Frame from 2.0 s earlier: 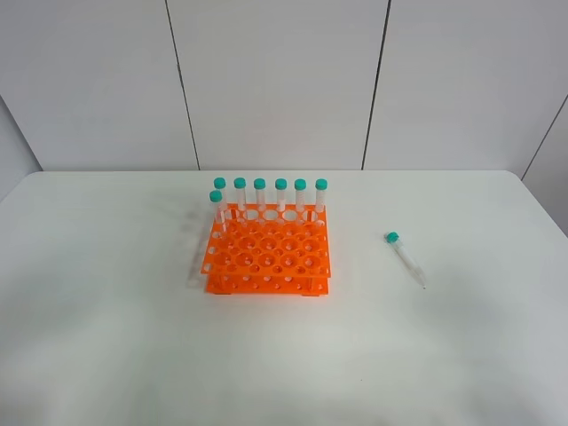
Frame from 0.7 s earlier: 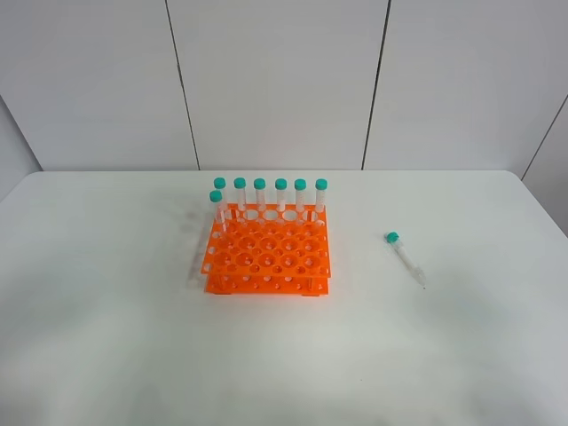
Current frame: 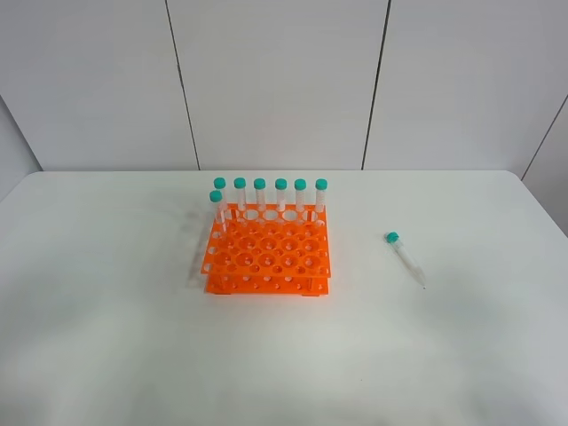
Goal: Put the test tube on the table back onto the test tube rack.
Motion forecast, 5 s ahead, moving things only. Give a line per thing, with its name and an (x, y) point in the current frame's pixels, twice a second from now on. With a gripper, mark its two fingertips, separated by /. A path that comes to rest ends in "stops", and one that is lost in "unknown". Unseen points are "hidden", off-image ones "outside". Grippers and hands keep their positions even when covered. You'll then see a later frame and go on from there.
right gripper: outside outside (529, 110)/(566, 106) (421, 170)/(456, 164) (401, 246)/(432, 239) (409, 258)/(440, 251) (408, 270)/(438, 263) (407, 275)/(436, 269) stops

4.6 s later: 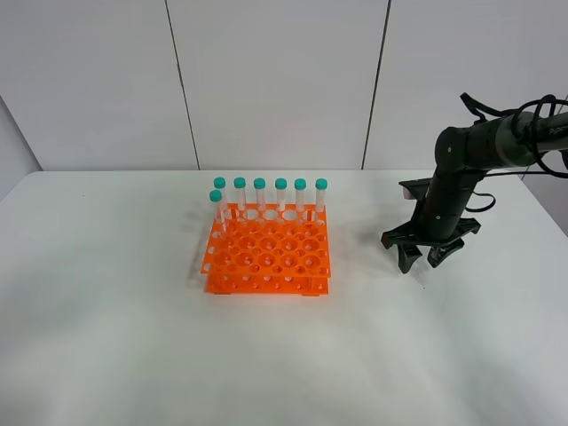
clear test tube with teal cap: (406, 258) (406, 258) (406, 258) (413, 258) (414, 260) (418, 220) (421, 179) (424, 139) (387, 190) (355, 233) (351, 229)
right gripper: (404, 273)/(434, 267) (403, 276)/(434, 269) (403, 278)/(433, 272) (413, 276)/(425, 274) (416, 280)/(427, 276) (416, 246)/(429, 240) (415, 212)/(430, 203) (414, 178)/(432, 167) (382, 225)/(399, 211) (353, 265)/(370, 248) (347, 263)/(364, 246)

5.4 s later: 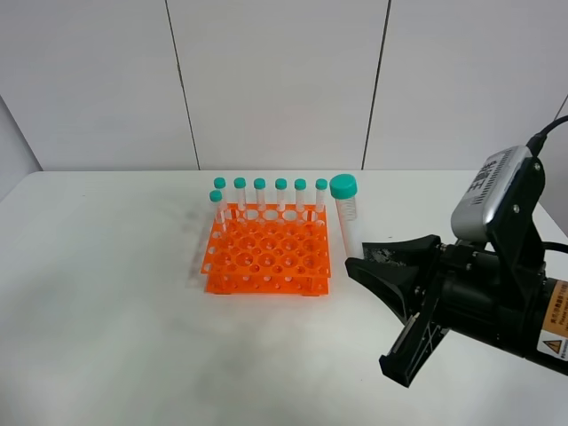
clear test tube with teal cap: (351, 229) (350, 228) (350, 228) (349, 227) (348, 227) (347, 227) (348, 225) (350, 221) (350, 216) (347, 213) (345, 211)
left gripper: outside outside outside (268, 190)/(303, 304) (279, 149)/(337, 220) (308, 138)/(375, 186) (344, 155)/(395, 191) (361, 167)/(384, 183) (366, 161)/(389, 175) (370, 159)/(393, 172) (367, 154)/(390, 167)
right gripper: (346, 263)/(363, 246) (346, 262)/(363, 245) (345, 261)/(362, 245) (345, 261)/(362, 244) (344, 262)/(361, 245) (343, 263)/(360, 245) (343, 261)/(360, 243) (343, 257)/(359, 240) (340, 255)/(358, 236) (337, 266)/(367, 239) (360, 280)/(392, 250)

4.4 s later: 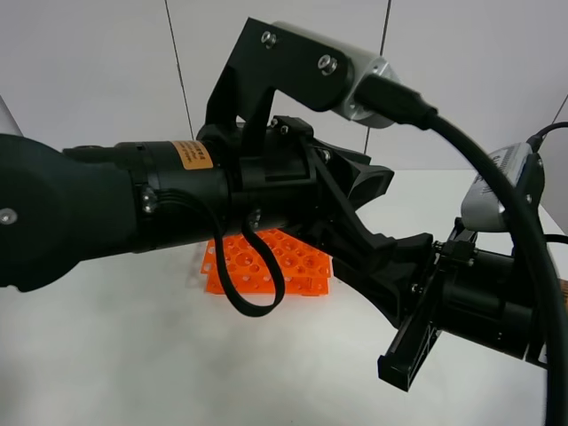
clear test tube with teal cap: (348, 213) (346, 211) (344, 209) (342, 208) (342, 208) (342, 208) (342, 208) (341, 208) (341, 208) (341, 206) (339, 202)
left gripper: (370, 160)/(393, 173) (367, 155)/(390, 168) (365, 150)/(387, 163) (362, 145)/(384, 157) (362, 145)/(384, 157) (362, 145)/(384, 157) (362, 145)/(384, 157) (363, 145)/(384, 157) (363, 145)/(384, 157) (363, 142)/(384, 155) (359, 138)/(382, 150)
right gripper: (333, 263)/(362, 237) (355, 277)/(387, 248) (378, 291)/(411, 259) (400, 305)/(436, 270) (459, 298)/(479, 265) (518, 291)/(523, 258) (539, 300)/(535, 261) outside outside outside outside

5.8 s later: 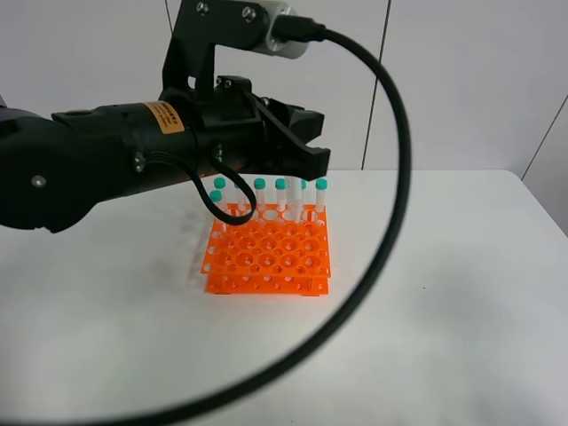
clear test tube with teal cap: (296, 170) (262, 155) (251, 166) (240, 179) (240, 186) (240, 189) (240, 191) (239, 197) (240, 206) (242, 211) (242, 213)
left gripper: (304, 112)/(323, 117) (268, 112)/(284, 116) (252, 129)/(267, 132) (237, 146)/(250, 149) (236, 152)/(248, 155) (237, 155)/(249, 158) (238, 155)/(250, 159) (238, 162)/(251, 165) (240, 171)/(253, 175) (242, 178)/(254, 182) (243, 181)/(255, 184)

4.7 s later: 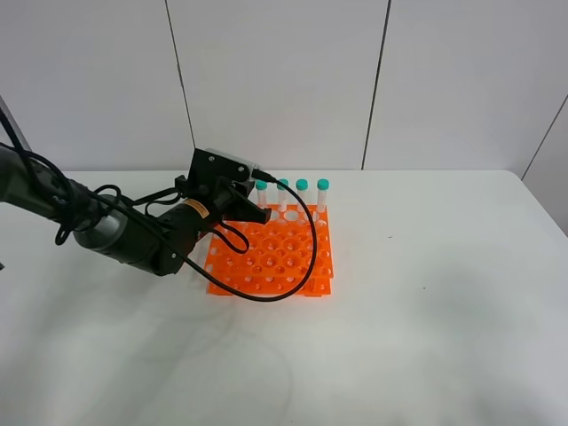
left gripper: (242, 180)/(255, 184) (243, 181)/(256, 185) (243, 181)/(256, 185) (237, 180)/(259, 186) (228, 168)/(257, 175) (218, 139)/(245, 145) (129, 151)/(156, 163) (117, 225)/(142, 224) (78, 266)/(125, 275) (36, 295)/(102, 308) (7, 287)/(64, 295)

